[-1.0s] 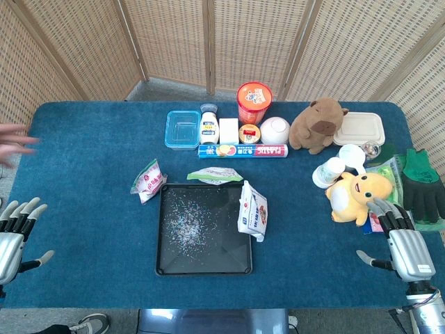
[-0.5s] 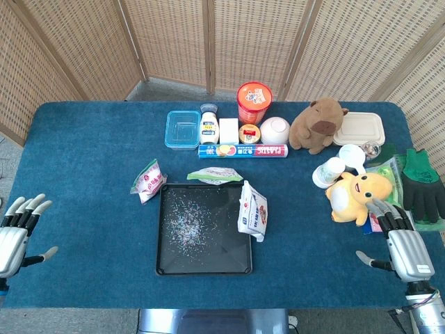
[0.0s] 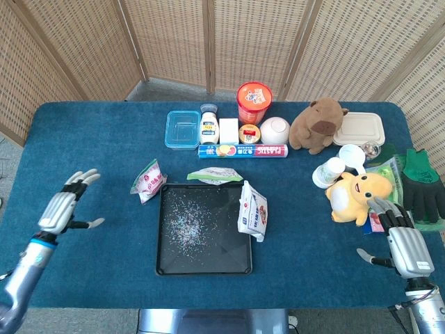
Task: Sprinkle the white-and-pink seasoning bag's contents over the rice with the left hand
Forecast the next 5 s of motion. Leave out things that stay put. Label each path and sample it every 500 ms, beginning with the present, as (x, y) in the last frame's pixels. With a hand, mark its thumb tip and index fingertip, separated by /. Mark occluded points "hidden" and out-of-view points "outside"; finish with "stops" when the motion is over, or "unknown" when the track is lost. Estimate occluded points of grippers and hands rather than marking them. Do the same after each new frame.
white-and-pink seasoning bag: (149, 182) (149, 182) (149, 182) (150, 181) (151, 180) (145, 184) (136, 186) (136, 209) (143, 218) (149, 218) (150, 217)
left robot hand: (104, 220)/(99, 175) (127, 208)/(118, 166) (149, 202)/(139, 164) (159, 196)/(144, 159) (162, 190)/(149, 159) (148, 196)/(143, 169) (137, 200)/(137, 170) (137, 212)/(147, 198) (142, 207)/(153, 203) (151, 205)/(161, 212) (159, 205)/(160, 216)

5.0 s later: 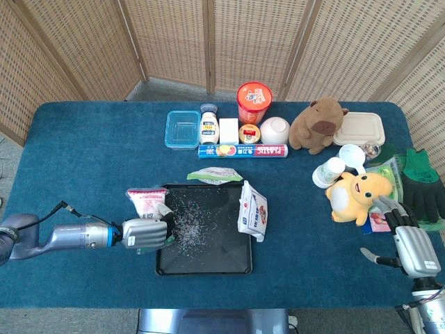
white-and-pink seasoning bag: (150, 217) (154, 211) (151, 204) (149, 196) (154, 196) (161, 199) (156, 198) (155, 198) (137, 197) (133, 199) (138, 207)
left robot hand: (159, 205)/(160, 216) (163, 200)/(161, 216) (161, 194)/(160, 211) (159, 187)/(159, 206) (163, 188)/(165, 205) (171, 191)/(171, 210) (165, 190)/(167, 207) (154, 189)/(161, 183) (138, 198)/(142, 180) (133, 212)/(134, 179) (136, 216)/(143, 168)
right robot hand: (361, 248)/(373, 199) (362, 248)/(374, 199) (361, 249)/(374, 199) (360, 249)/(373, 200) (359, 250)/(371, 200) (358, 250)/(369, 200) (358, 250)/(369, 201) (355, 251)/(366, 202) stops

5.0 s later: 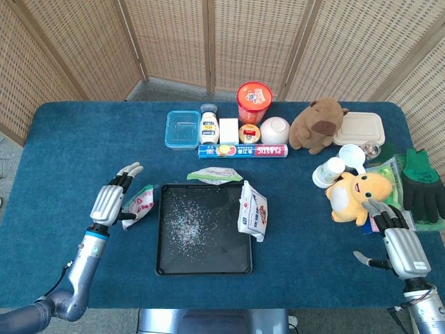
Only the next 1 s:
white-and-pink seasoning bag: (138, 207) (142, 212) (148, 225)
left robot hand: (136, 216)/(143, 168) (147, 224)/(139, 180) (93, 227)/(80, 180)

